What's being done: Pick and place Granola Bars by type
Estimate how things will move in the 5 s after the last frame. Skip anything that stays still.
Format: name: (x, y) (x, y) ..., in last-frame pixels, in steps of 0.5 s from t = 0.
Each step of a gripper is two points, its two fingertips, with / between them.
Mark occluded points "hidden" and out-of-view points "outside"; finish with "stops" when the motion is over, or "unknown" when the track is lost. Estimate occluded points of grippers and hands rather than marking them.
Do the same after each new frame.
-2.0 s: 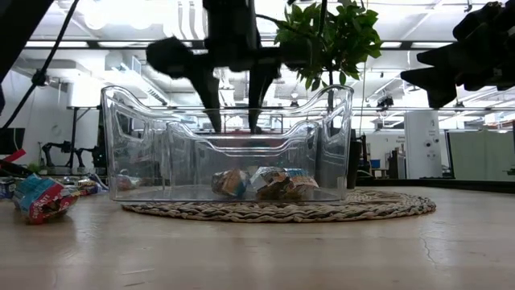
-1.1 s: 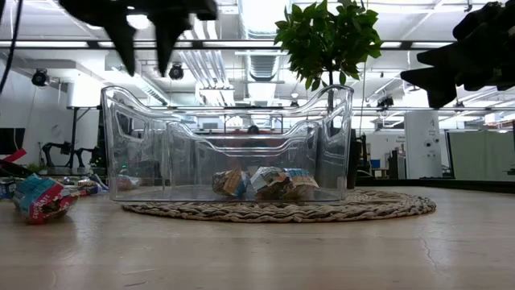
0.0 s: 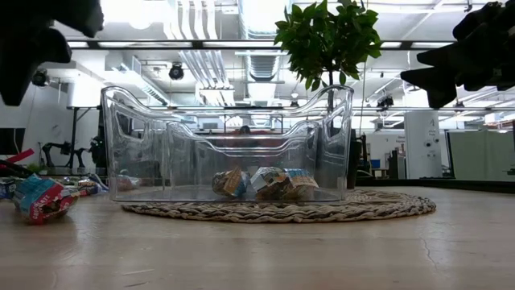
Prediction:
white and orange granola bar: hidden hidden hidden hidden (10, 177) (62, 111) (119, 41) (210, 45) (235, 90) (215, 115) (198, 125)
robot's left gripper: (13, 104)/outside outside outside outside outside outside (92, 34)/(94, 32) (208, 40)/(209, 39) (235, 90)/(237, 89) (208, 124)/(210, 123) (185, 122)/(187, 122)

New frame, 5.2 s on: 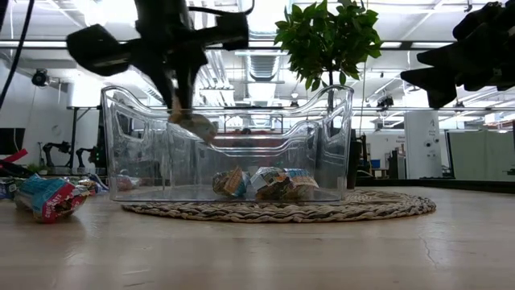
white and orange granola bar: (192, 124) (206, 147) (197, 164) (199, 173) (201, 182) stops
robot's left gripper: (184, 122)/(185, 122) (197, 147)/(198, 147) (188, 166)/(192, 166) (175, 158)/(192, 158) (179, 75)/(191, 73) (69, 67)/(79, 66) outside/(7, 81) outside outside outside outside

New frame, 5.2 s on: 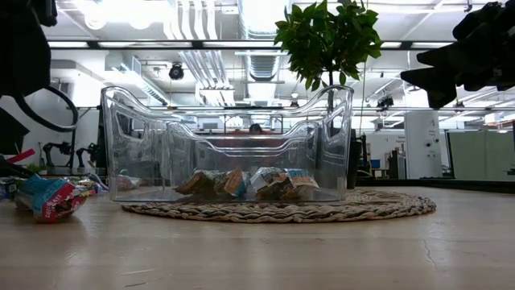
blue and orange granola bar: (4, 188) (13, 126) (23, 64) (126, 46) (165, 97) (165, 132) (165, 166) (166, 181) stops
robot's left gripper: outside outside (9, 53)/(9, 53) (139, 42)/(139, 42) (176, 93)/(176, 93) (177, 145)/(177, 145) (171, 169)/(172, 169) (157, 159)/(183, 158) (196, 84)/(218, 76) (169, 84)/(186, 82) (130, 144)/(146, 146)

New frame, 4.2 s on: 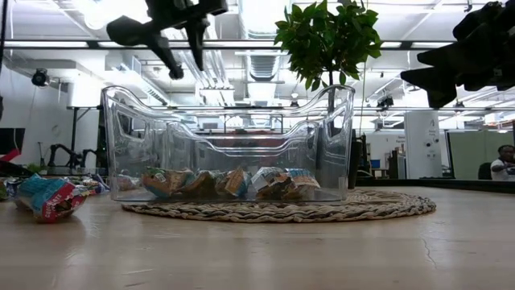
red-ended granola bar: (126, 182) (126, 182) (126, 182) (127, 182) (129, 182) (150, 147) (183, 98) (204, 114) (217, 146) (220, 165) (220, 170)
robot's left gripper: (181, 77)/(200, 72) (149, 106)/(165, 107) (114, 156)/(131, 159) (111, 177)/(129, 178) (118, 190)/(121, 190) (149, 144)/(151, 144) (180, 104)/(181, 104) (200, 118)/(201, 118) (216, 150)/(217, 150) (217, 166)/(219, 166) (214, 168)/(220, 168)

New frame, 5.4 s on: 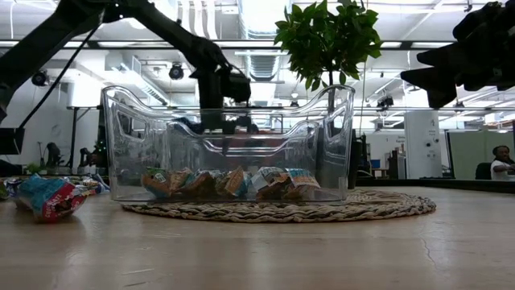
robot's left gripper: (209, 162)/(221, 161) (216, 115)/(227, 112) (185, 82)/(194, 80) (122, 88)/(135, 85) (99, 101)/(117, 103) (86, 116)/(106, 120) (54, 120)/(76, 128) outside/(23, 142) outside/(11, 163) outside/(1, 181) outside

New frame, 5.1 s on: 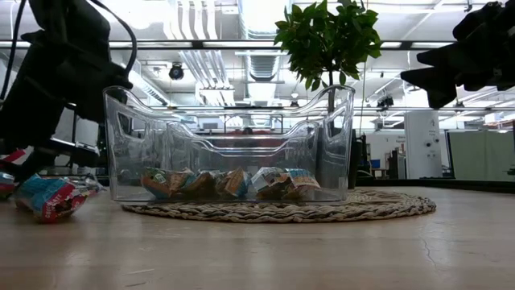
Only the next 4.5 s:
green and red granola bar: (6, 186) (36, 157) (77, 119) (126, 114) (183, 128) (228, 144) (228, 162) (228, 171) (229, 177) hidden
robot's left gripper: outside (21, 169)/(21, 169) (88, 128)/(88, 128) (143, 107)/(143, 107) (209, 118)/(209, 118) (228, 149)/(228, 149) (228, 170)/(228, 170) (229, 169)/(231, 169) (228, 167)/(231, 167) (223, 168)/(233, 167)

